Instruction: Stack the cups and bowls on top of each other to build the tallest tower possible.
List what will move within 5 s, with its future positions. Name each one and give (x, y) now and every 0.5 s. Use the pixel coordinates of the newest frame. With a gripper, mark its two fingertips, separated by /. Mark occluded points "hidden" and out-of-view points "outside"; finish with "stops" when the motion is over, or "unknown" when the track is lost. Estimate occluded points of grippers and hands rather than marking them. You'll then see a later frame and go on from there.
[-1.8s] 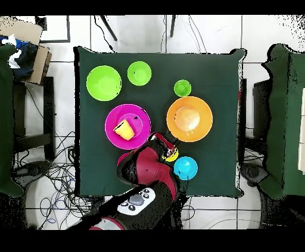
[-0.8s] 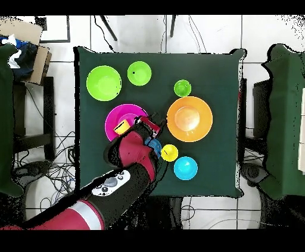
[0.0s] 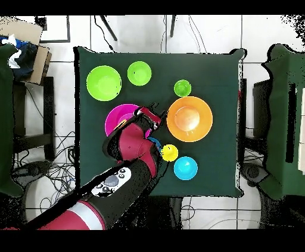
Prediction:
gripper: (156, 103)/(164, 109) (166, 103)/(173, 109) (171, 101)/(178, 107) (171, 93)/(179, 99) (171, 99)/(178, 105) (163, 103)/(171, 108) (154, 96)/(162, 101) (152, 88)/(160, 93) (154, 81)/(163, 86) (160, 78)/(168, 83) (164, 80)/(172, 85)

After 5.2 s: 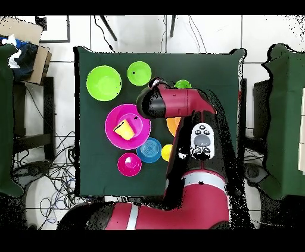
gripper: (164, 80)/(172, 85) (164, 79)/(172, 84) (167, 78)/(176, 83) (172, 79)/(180, 84) (172, 79)/(180, 84) (172, 77)/(180, 81) (170, 80)/(178, 84) (167, 83)/(175, 87) (166, 85)/(174, 89) (168, 87)/(176, 91) (170, 87)/(178, 91)

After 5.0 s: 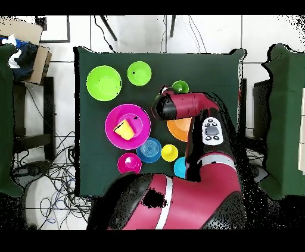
large orange bowl: (190, 119) (190, 119) (190, 119) (190, 119) (190, 119) (190, 119) (190, 119) (190, 120) (191, 124) stops

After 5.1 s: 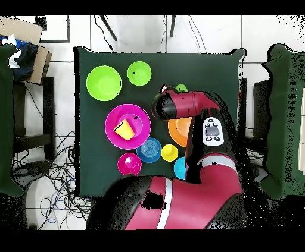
small green cup: (181, 93) (182, 96) (183, 99) (184, 103) (186, 110) (185, 117) (185, 119) (185, 120) (185, 122) (186, 127) (187, 130)
gripper: (174, 88)/(174, 88) (176, 92)/(176, 92) (177, 95)/(177, 95) (176, 96)/(176, 96) (179, 105)/(179, 105) (180, 114)/(180, 114) (179, 115)/(179, 115) (179, 115)/(179, 115) (179, 118)/(179, 118) (180, 123)/(180, 123) (179, 127)/(179, 127)

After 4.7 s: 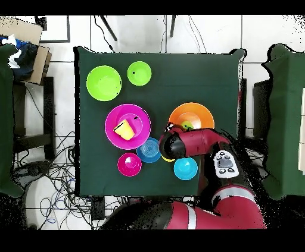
small green cup: (187, 129) (187, 130) (187, 130) (190, 130) (193, 130) (196, 130) stops
gripper: (180, 126)/(180, 126) (180, 127)/(180, 127) (180, 126)/(180, 126) (182, 124)/(182, 124) (186, 123)/(186, 123) (189, 122)/(189, 122) stops

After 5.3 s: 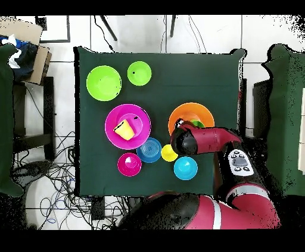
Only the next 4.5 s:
small green cup: (196, 129) (196, 129) (196, 128) (196, 128) (195, 126) (195, 124) (194, 121) stops
gripper: (188, 121)/(188, 121) (188, 121)/(188, 121) (188, 121)/(188, 121) (187, 120)/(187, 120) (186, 120)/(186, 120) (184, 119)/(187, 120) (180, 116)/(188, 120) stops

